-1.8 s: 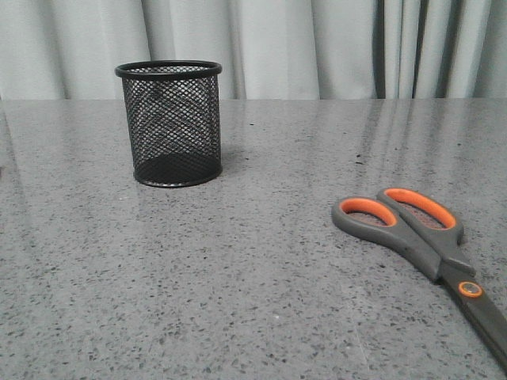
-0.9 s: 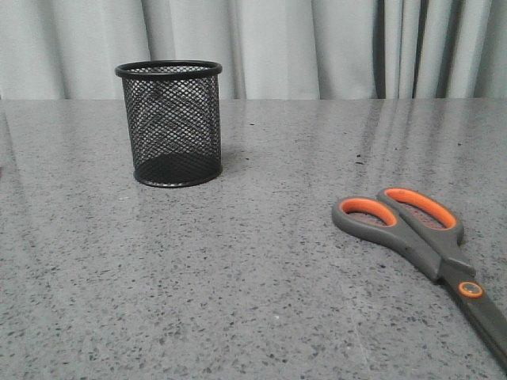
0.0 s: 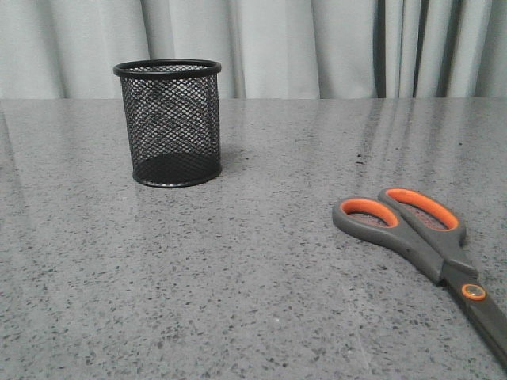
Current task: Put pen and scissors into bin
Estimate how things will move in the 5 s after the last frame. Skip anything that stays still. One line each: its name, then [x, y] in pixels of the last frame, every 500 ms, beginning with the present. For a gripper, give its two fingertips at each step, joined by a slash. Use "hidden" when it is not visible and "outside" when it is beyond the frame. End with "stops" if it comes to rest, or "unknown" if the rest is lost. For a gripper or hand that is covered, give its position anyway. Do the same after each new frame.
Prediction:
pink pen: hidden hidden hidden hidden hidden [77, 61] [168, 31] [180, 77] [173, 107] stops
left gripper: outside outside [0, 123]/[14, 118] [20, 102]/[33, 96] [41, 81]/[53, 74] [57, 64]/[68, 57] outside [176, 17]/[184, 11] [155, 6]/[158, 0] outside outside

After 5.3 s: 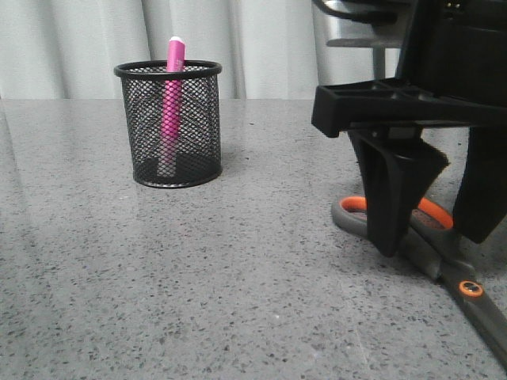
pink pen: [170, 107] [170, 107] [170, 107] [170, 107] [170, 107] [170, 107] [170, 107] [172, 106] [178, 105] [185, 104] [187, 104]
gray and orange scissors: [429, 252] [429, 252] [429, 252] [427, 251] [379, 175] [264, 22] [160, 16] [143, 54] [151, 67] [153, 71] [154, 71]
right gripper: [387, 253]/[475, 240] [393, 254]/[474, 240] [404, 252]/[491, 240] [416, 271]/[477, 260] [424, 283]/[469, 272] outside outside [116, 29]/[135, 27] [108, 35]/[140, 40] outside outside

